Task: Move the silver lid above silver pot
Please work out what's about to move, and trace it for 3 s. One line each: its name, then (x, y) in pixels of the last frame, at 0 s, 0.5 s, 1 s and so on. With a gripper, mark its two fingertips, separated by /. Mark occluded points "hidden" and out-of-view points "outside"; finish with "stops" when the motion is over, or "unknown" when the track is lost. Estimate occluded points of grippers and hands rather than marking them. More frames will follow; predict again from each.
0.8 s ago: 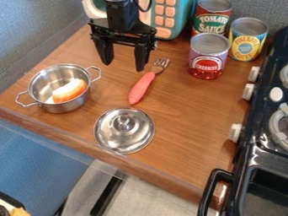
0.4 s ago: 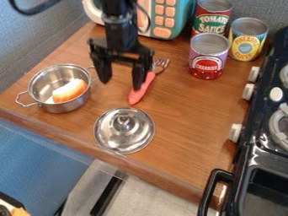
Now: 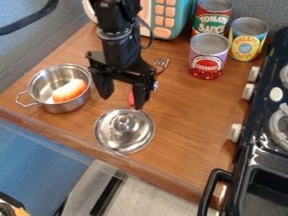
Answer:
silver lid: (124, 130) (127, 126) (129, 121) (128, 66) (107, 42) (94, 46) (91, 53)
black robot gripper: (105, 99)/(138, 110) (113, 106)/(136, 114) (121, 114)/(133, 118) (120, 65)/(130, 67) (99, 41)/(108, 43) (87, 44)/(95, 46) (86, 50)/(94, 51)

